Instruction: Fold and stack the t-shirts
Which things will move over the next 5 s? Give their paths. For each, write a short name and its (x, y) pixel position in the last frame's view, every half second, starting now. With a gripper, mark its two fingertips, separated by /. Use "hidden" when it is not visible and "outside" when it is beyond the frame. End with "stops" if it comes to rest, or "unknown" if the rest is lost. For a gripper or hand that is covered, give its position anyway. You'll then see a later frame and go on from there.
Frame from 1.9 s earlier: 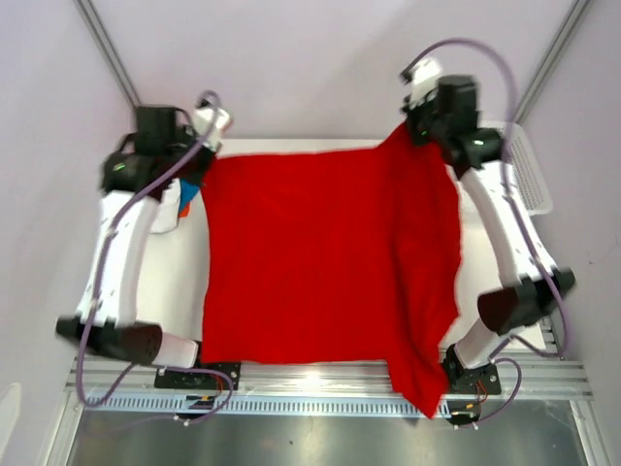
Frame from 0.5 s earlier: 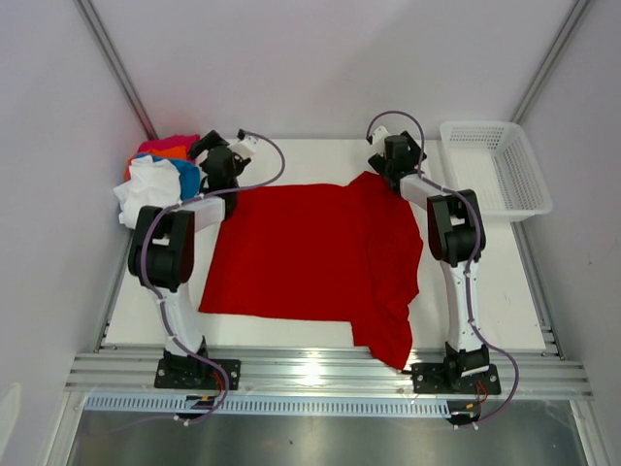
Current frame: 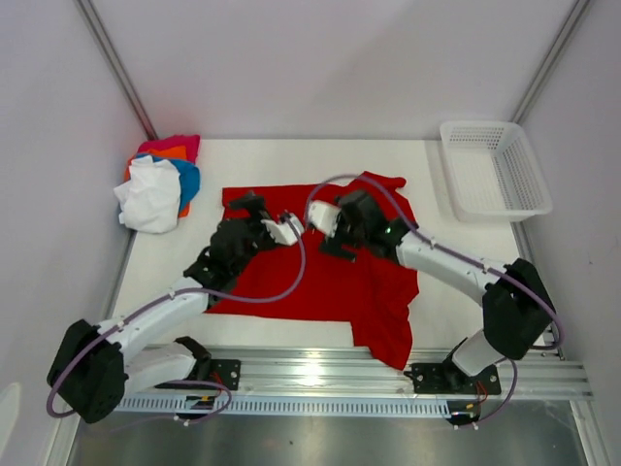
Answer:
robot's left gripper: (253, 193)/(271, 220) (259, 257)/(262, 287) (248, 265)/(252, 296) (235, 253)/(243, 284) (227, 172)/(253, 186) (227, 163)/(252, 172) (222, 170)/(247, 181) (223, 171)/(247, 182) (233, 179)/(253, 191) (228, 194)/(249, 205) (220, 182)/(244, 191)
robot's right gripper: (341, 247)/(351, 216) (366, 329)/(362, 296) (364, 339)/(361, 303) (371, 327)/(373, 292) (377, 203)/(400, 193) (372, 203)/(397, 195) (370, 199)/(393, 189) (378, 168)/(402, 155) (371, 188)/(391, 174) (374, 188)/(378, 185) (374, 188)/(376, 187)

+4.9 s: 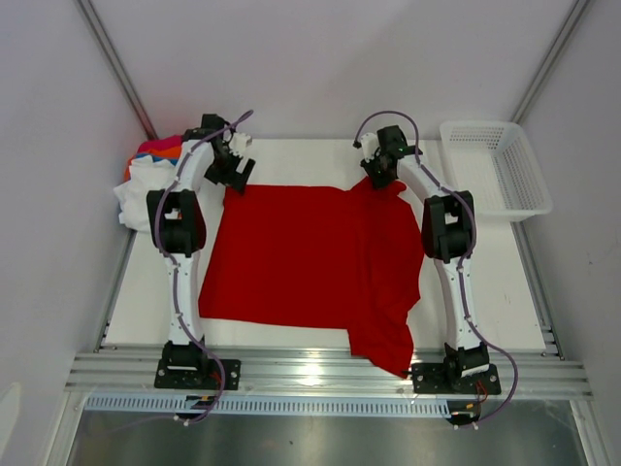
robot's left gripper: (219, 185)/(243, 195) (224, 194)/(248, 201) (219, 198)/(244, 200) (224, 193)/(248, 193) (221, 190)/(246, 190) (213, 193)/(240, 193) (228, 199)/(250, 196) (241, 200)/(246, 199) (241, 203)/(241, 203) (231, 195)/(231, 195) (223, 205)/(223, 205)
robot's right gripper: (374, 188)/(376, 187) (373, 192)/(375, 191) (371, 194)/(374, 193) (371, 195)/(373, 194) (371, 196)/(373, 195) (371, 197)/(373, 195) (370, 197)/(372, 196) (370, 198)/(370, 198) (371, 195)/(371, 195) (376, 171)/(376, 171) (383, 184)/(383, 184)

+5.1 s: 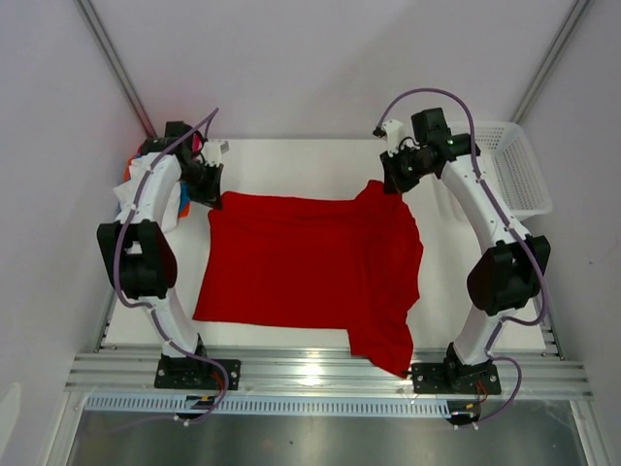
red t-shirt: (316, 267) (318, 285) (320, 291) (319, 294) (319, 294) (319, 294) (319, 294) (319, 294) (319, 294) (319, 294) (316, 288)
robot's left gripper: (221, 209)/(221, 209) (221, 242)/(221, 242) (220, 265)/(220, 265) (211, 277)/(220, 279) (188, 242)/(214, 251) (217, 233)/(240, 247) (198, 238)/(221, 251) (208, 250)/(228, 261) (197, 262)/(218, 271) (218, 263)/(226, 265) (220, 244)/(220, 244)
robot's right gripper: (385, 191)/(385, 191) (393, 233)/(393, 233) (398, 263)/(398, 263) (404, 280)/(405, 280) (401, 268)/(417, 247) (377, 244)/(394, 224) (378, 244)/(396, 225) stops

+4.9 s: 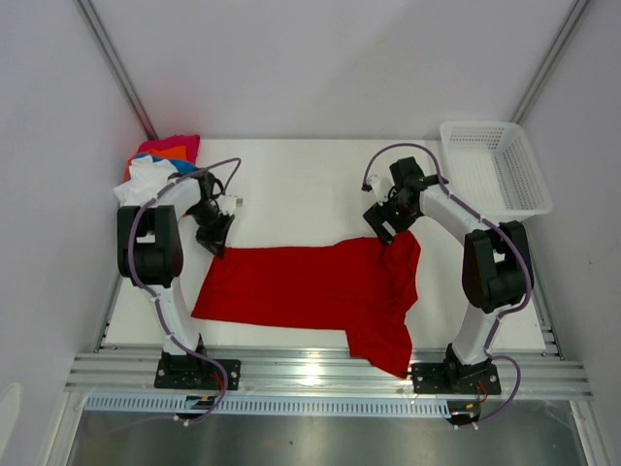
red t-shirt: (319, 292) (308, 278) (308, 278) (308, 278) (307, 278) (307, 277) (307, 274) (321, 259) (330, 237) (332, 231) (334, 229)
robot's left gripper: (222, 258)/(222, 258) (218, 229)/(218, 229) (216, 233)/(216, 233) (216, 233)/(216, 233) (218, 233)/(218, 233) (221, 228)/(221, 228) (204, 225)/(224, 225) (207, 224)/(227, 224) (208, 222)/(228, 222) (235, 207)/(258, 224) (245, 260)/(251, 288)
robot's right gripper: (382, 242)/(401, 225) (376, 249)/(393, 231) (378, 257)/(378, 257) (366, 279)/(366, 279) (366, 291)/(367, 287) (359, 254)/(375, 235) (370, 255)/(370, 255) (379, 234)/(379, 234) (376, 194)/(376, 194) (370, 209)/(389, 186) (387, 208)/(409, 185)

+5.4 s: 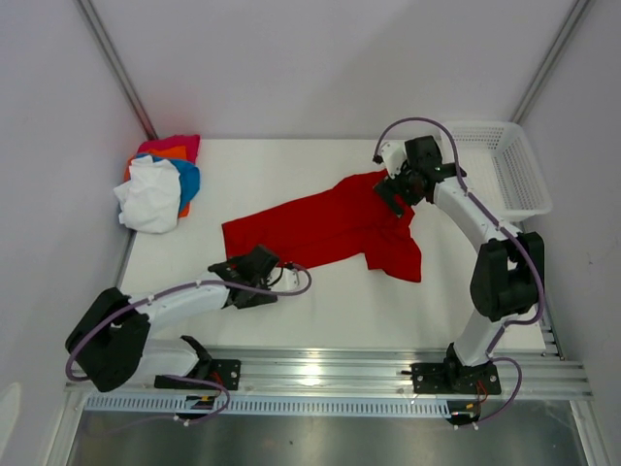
red t-shirt: (336, 228) (338, 226) (342, 222) (343, 217) (334, 217) (327, 215) (318, 205) (306, 194) (299, 186) stops
robot's left gripper: (239, 264)/(245, 292) (233, 259)/(237, 271) (233, 248)/(233, 248) (225, 231)/(225, 231) (203, 224)/(203, 224) (203, 223)/(203, 223) (194, 195)/(194, 195) (183, 188)/(183, 188) (186, 190)/(186, 190) (185, 190)/(186, 190) (147, 162)/(167, 182)
robot's right gripper: (394, 209)/(416, 187) (397, 216)/(420, 195) (392, 251)/(408, 227) (393, 302)/(397, 270) (402, 267)/(404, 257) (391, 223)/(391, 223) (379, 200)/(379, 200) (382, 163)/(382, 163) (380, 154)/(380, 154) (372, 158)/(373, 156) (379, 163)/(391, 145)

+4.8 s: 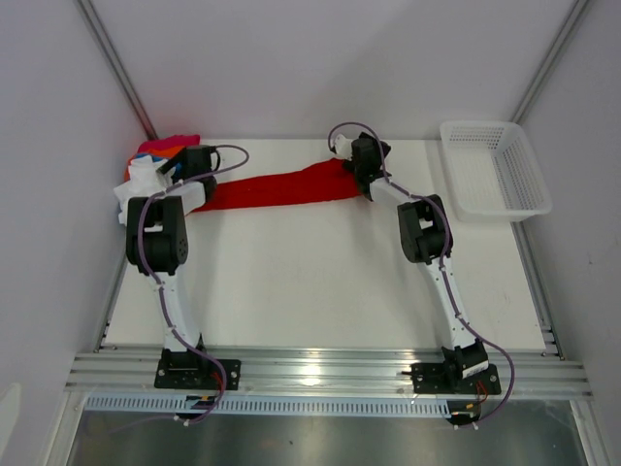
red t-shirt: (299, 184) (299, 184) (300, 184) (306, 184) (317, 181) (321, 180) stops
robot's left gripper: (160, 171)/(180, 192) (132, 148)/(160, 164) (191, 159)/(218, 177) (213, 182)/(237, 199) (217, 180)/(245, 196) (179, 156)/(217, 167) (186, 175)/(221, 186) (188, 176)/(223, 186) stops
robot's right gripper: (373, 163)/(385, 145) (383, 146)/(398, 128) (330, 161)/(343, 140) (370, 183)/(387, 165) (377, 169)/(394, 152) (320, 174)/(336, 154) (257, 212)/(263, 188) (295, 234)/(301, 210) (267, 198)/(276, 178) (264, 194)/(275, 173) (254, 172)/(264, 153)

